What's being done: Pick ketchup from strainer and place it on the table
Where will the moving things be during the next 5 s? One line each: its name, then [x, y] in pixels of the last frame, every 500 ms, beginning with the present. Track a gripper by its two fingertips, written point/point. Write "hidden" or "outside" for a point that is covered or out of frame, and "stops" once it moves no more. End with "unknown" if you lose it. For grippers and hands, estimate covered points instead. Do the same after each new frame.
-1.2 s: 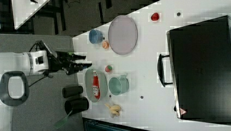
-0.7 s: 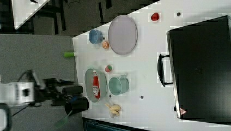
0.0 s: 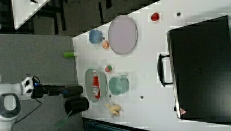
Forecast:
red ketchup bottle: [96, 86] [96, 86] [96, 86] [96, 85] [96, 84] [95, 85] [87, 83] [68, 79] [78, 67] [96, 52] [115, 45]
black robot gripper: [67, 88]/[69, 92] [74, 90]/[74, 93] [81, 91]/[81, 93] [89, 91]/[88, 92] [97, 90]/[96, 91] [100, 91]/[99, 92] [92, 90]/[91, 91] [73, 87]/[72, 88] [82, 76]/[81, 77] [99, 63]/[98, 64] [119, 58]/[118, 59]

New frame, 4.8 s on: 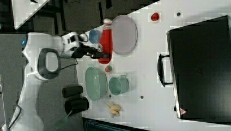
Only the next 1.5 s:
red ketchup bottle: [106, 43] [121, 49] [129, 55] [137, 61]
black robot gripper: [109, 55]/[109, 56] [125, 61]/[124, 62] [133, 66]/[132, 67] [140, 70]/[139, 71]

